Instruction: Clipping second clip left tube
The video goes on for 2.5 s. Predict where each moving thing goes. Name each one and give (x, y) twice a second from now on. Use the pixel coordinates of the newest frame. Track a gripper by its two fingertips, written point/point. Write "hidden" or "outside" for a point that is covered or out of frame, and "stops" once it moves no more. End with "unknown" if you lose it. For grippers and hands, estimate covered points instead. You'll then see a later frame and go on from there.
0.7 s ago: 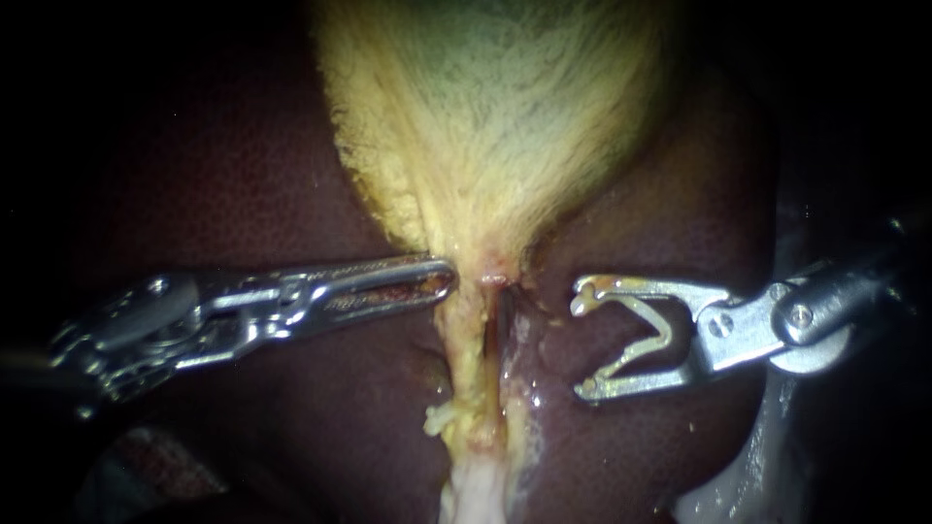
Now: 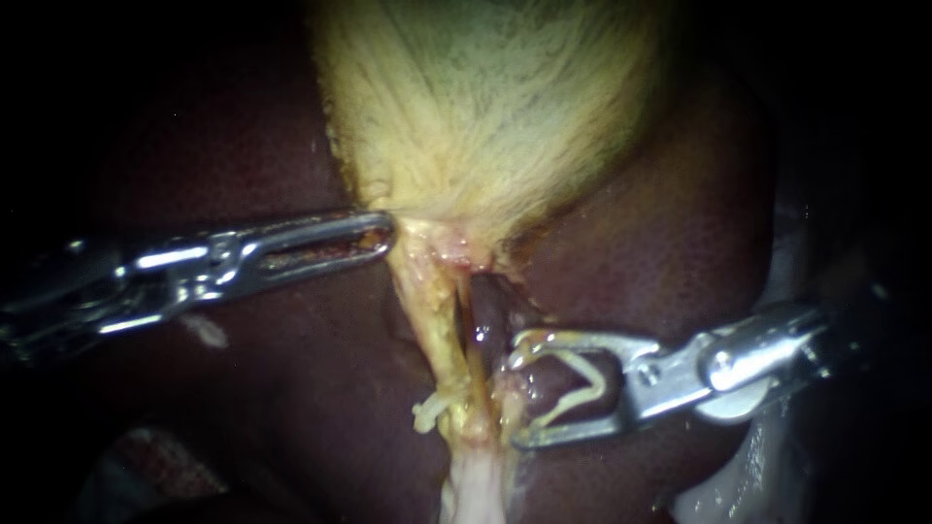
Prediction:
white surgical clip: (559, 389) (492, 389) (482, 364) (466, 381) (451, 398) (438, 412)
yellowish duct tube: (437, 338) (423, 335) (419, 339) (421, 344) (423, 350) (424, 354)
left gripper: (393, 226)/(393, 239) (371, 237)/(370, 249) (366, 250)/(364, 263) (373, 256)/(371, 269) (380, 262)/(379, 274) (386, 266)/(384, 278)
right gripper: (515, 344)/(514, 441) (455, 347)/(448, 435) (449, 322)/(441, 405) (431, 352)/(425, 411) (414, 383)/(409, 418) (400, 408)/(396, 424)

